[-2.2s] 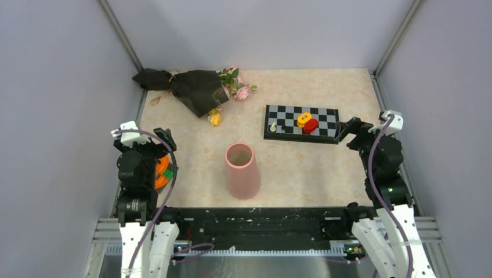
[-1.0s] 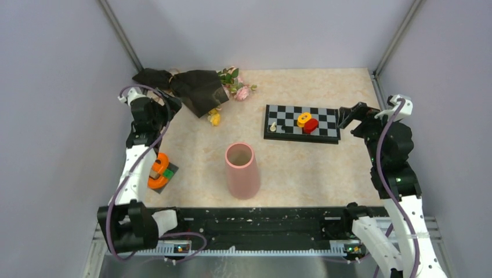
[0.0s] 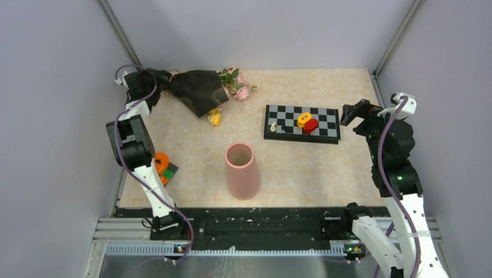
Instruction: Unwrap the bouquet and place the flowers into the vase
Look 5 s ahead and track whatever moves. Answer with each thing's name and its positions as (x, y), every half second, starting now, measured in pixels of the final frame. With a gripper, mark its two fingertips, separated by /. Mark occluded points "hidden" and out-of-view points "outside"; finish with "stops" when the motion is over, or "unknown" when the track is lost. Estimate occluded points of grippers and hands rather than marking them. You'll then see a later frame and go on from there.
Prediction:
bouquet wrapped in black paper: (198, 90) (198, 90) (198, 90) (198, 90) (196, 87) (190, 85) (184, 84) (172, 79) (158, 73) (159, 73) (179, 74)
tan ribbon: (168, 84) (168, 84) (169, 83) (170, 82) (168, 79) (163, 76) (158, 72) (150, 64) (141, 54) hidden hidden
robot's left gripper: (160, 94)/(166, 78) (170, 91)/(176, 76) (173, 93)/(179, 79) (175, 85)/(177, 80) (173, 75)/(174, 73) (169, 73)/(169, 71) (161, 73)/(162, 71) (152, 63)/(154, 62) (142, 55)/(145, 54) (152, 54)/(155, 54) (175, 53)/(179, 54)
robot's right gripper: (346, 105)/(371, 112) (351, 106)/(376, 115) (350, 106)/(374, 116) (346, 106)/(370, 115) (345, 104)/(369, 113) (346, 105)/(371, 113) (320, 104)/(342, 106) (297, 112)/(316, 107) (303, 114)/(323, 106) stops

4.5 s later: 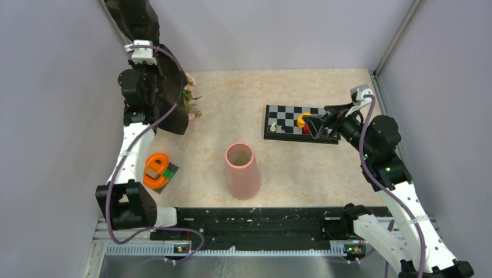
bouquet wrapped in black paper: (159, 73) (180, 74) (201, 76) (217, 81) (229, 86) (235, 91) (237, 94) (238, 93) (239, 87) (225, 85) (214, 96)
tan ribbon: hidden hidden (188, 70) (207, 72) (222, 77) (231, 80) (235, 81) (239, 77) (241, 70) (227, 65) (215, 80)
robot's left gripper: (153, 53)/(157, 54) (176, 54)/(180, 55) (204, 64)/(207, 65) (220, 69)/(223, 71) (239, 78)/(242, 81) (247, 84)/(249, 87) (250, 90)/(252, 92) (252, 85)/(253, 87) (252, 78)/(254, 80) (237, 71)/(239, 74) (226, 86)/(227, 88)
robot's right gripper: (304, 115)/(323, 106) (306, 117)/(326, 108) (301, 103)/(320, 97) (285, 77)/(300, 74) (262, 58)/(275, 61) (261, 55)/(275, 62) (279, 74)/(279, 74) (284, 75)/(284, 75) (285, 71)/(286, 71) (269, 68)/(270, 68) (255, 80)/(255, 80)

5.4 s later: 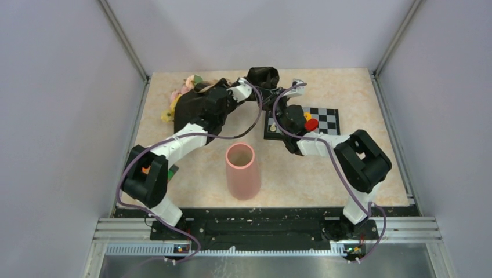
bouquet wrapped in black paper: (211, 99) (206, 107) (204, 114) (204, 123) (206, 127) (206, 130) (206, 131) (206, 131) (209, 127) (214, 120) (210, 121)
tan ribbon: (214, 84) hidden hidden (220, 113) (222, 120) (225, 129) (225, 131) (225, 131) (227, 129) (229, 124) (223, 131)
robot's left gripper: (215, 86)/(227, 97) (197, 101)/(218, 111) (204, 123)/(226, 128) (205, 134)/(225, 130) (208, 138)/(225, 130) (206, 152)/(222, 143) (198, 156)/(211, 143) (195, 151)/(207, 137) (197, 138)/(208, 125) (184, 127)/(197, 115) (180, 134)/(196, 123)
robot's right gripper: (254, 87)/(255, 88) (248, 95)/(249, 95) (250, 99)/(250, 99) (251, 115)/(257, 115) (261, 136)/(275, 134) (277, 145)/(297, 139) (261, 135)/(277, 130) (258, 142)/(270, 139) (259, 146)/(273, 142) (274, 143)/(289, 144) (266, 151)/(280, 154)

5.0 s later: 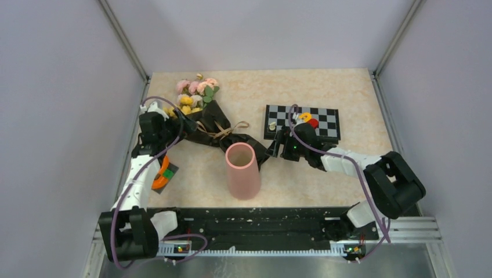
bouquet wrapped in black paper: (209, 121) (205, 121) (201, 119) stops
tan ribbon: (222, 131) (223, 133) (219, 134) (215, 134) stops
robot's left gripper: (181, 134)/(196, 124) (183, 147)/(199, 137) (184, 159)/(199, 147) (189, 139)/(200, 127) (206, 125)/(212, 117) (208, 122)/(211, 118) (210, 122)/(211, 121) stops
robot's right gripper: (266, 152)/(279, 155) (253, 156)/(262, 158) (244, 147)/(252, 148) (258, 137)/(271, 138) (268, 134)/(281, 135) (272, 138)/(285, 139) (272, 137)/(286, 138) (269, 138)/(282, 138) (243, 125)/(253, 126) (224, 126)/(230, 128) (219, 131)/(224, 133)

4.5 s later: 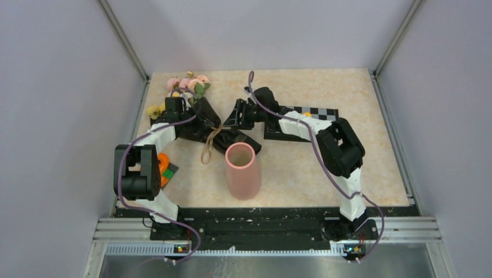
robot's left gripper: (213, 124)/(213, 124) (213, 124)/(213, 124) (214, 123)/(214, 123) (214, 123)/(214, 123) (214, 123)/(214, 123) (212, 123)/(212, 123) (210, 125)/(210, 125) (210, 125)/(210, 125) (209, 127)/(209, 127) (206, 130)/(206, 130) (194, 132)/(194, 132)
robot's right gripper: (223, 126)/(230, 128) (219, 131)/(224, 132) (217, 129)/(221, 130) (217, 129)/(219, 130) (218, 129)/(218, 129) (219, 129)/(219, 129) (223, 129)/(223, 129) (229, 128)/(229, 128) (233, 125)/(233, 125) (239, 126)/(239, 126) (245, 124)/(245, 124)

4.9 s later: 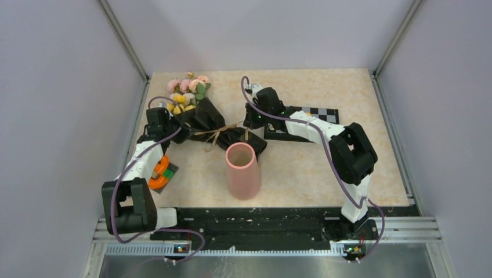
tan ribbon: (221, 133) (224, 131) (228, 130) (230, 128) (228, 129) stops
robot's left gripper: (195, 131)/(195, 131) (187, 140)/(187, 140) (180, 144)/(180, 144) (174, 145)/(174, 145) (163, 150)/(163, 150) (155, 155)/(155, 155) (148, 161)/(148, 161) (139, 162)/(139, 162) (139, 170)/(146, 153) (148, 158)/(162, 143) (179, 131)/(197, 126)
robot's right gripper: (244, 124)/(244, 124) (253, 121)/(253, 121) (261, 119)/(261, 119) (274, 118)/(274, 118) (284, 111)/(284, 111) (288, 111)/(288, 111) (296, 107)/(296, 107) (303, 102)/(303, 102) (300, 101)/(316, 103) (298, 116)/(314, 116) (292, 134)/(304, 134)

